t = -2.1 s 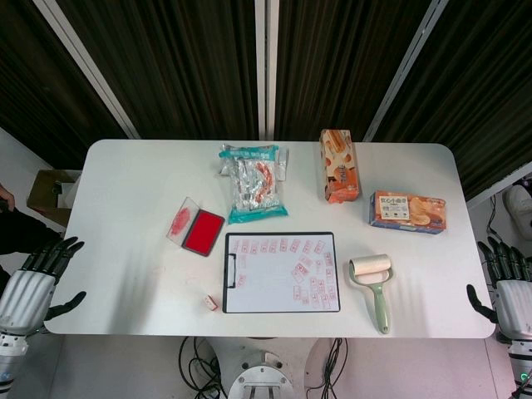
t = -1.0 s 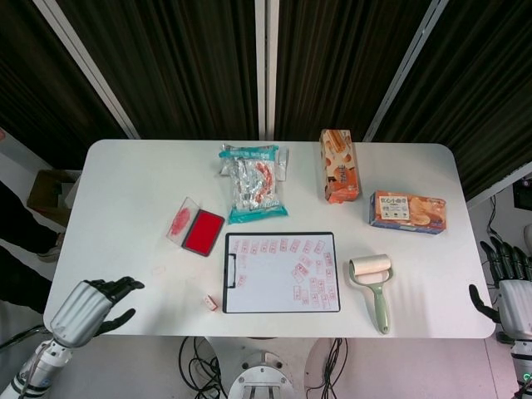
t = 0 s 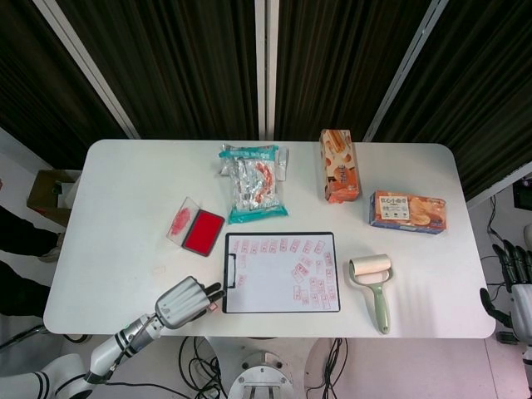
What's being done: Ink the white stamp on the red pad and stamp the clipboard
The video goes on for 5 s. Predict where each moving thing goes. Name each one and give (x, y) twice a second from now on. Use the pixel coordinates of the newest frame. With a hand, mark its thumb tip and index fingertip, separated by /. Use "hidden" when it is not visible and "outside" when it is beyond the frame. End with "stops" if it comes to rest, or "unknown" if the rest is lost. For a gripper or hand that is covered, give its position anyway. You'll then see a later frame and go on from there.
white stamp: (210, 303) (210, 303) (211, 303) (212, 299) (221, 283) (221, 250) (211, 236) (207, 232) (203, 231) stops
left robot hand: (208, 310)/(224, 293) (209, 308)/(225, 295) (209, 308)/(224, 295) (211, 304)/(222, 293) (218, 287)/(226, 275) (220, 255)/(227, 243) (211, 241)/(217, 230) (206, 237)/(212, 227) (204, 235)/(208, 225) stops

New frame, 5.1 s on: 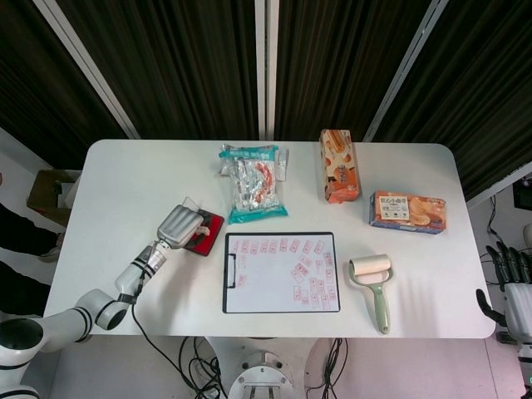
white stamp: (202, 230) (205, 230) (228, 253) (249, 263) (265, 256) (279, 254) stops
left robot hand: (204, 234)/(207, 224) (206, 235)/(210, 224) (228, 258)/(233, 247) (250, 268)/(255, 258) (265, 261)/(270, 250) (280, 259)/(285, 249) stops
right robot hand: (478, 289)/(487, 246) (479, 289)/(488, 246) (477, 292)/(486, 248) (485, 293)/(495, 250) (487, 292)/(498, 249) (490, 292)/(502, 249) (494, 292)/(508, 249) (495, 292)/(509, 249) (494, 293)/(508, 249) (493, 293)/(506, 250) (492, 293)/(504, 250)

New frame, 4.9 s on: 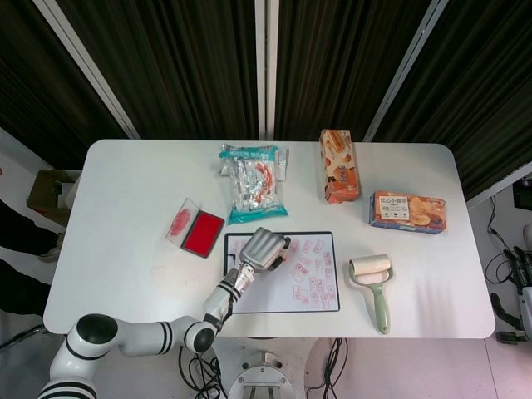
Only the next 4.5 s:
white stamp: (281, 253) (282, 249) (250, 252) (199, 267) (169, 270) (162, 271) stops
left robot hand: (282, 258)/(286, 248) (283, 255)/(288, 244) (252, 258)/(256, 246) (200, 272)/(204, 260) (170, 275)/(172, 264) (164, 276)/(165, 264) (164, 275)/(165, 264) (163, 275)/(166, 264) (163, 276)/(170, 259) (118, 264)/(121, 238)
right robot hand: (492, 293)/(505, 250) (489, 293)/(501, 250) (483, 294)/(493, 251) (479, 294)/(487, 251) (477, 294)/(484, 251) (475, 293)/(482, 250) (475, 294)/(481, 250) (476, 295)/(483, 251) (477, 295)/(484, 252) (481, 294)/(489, 251)

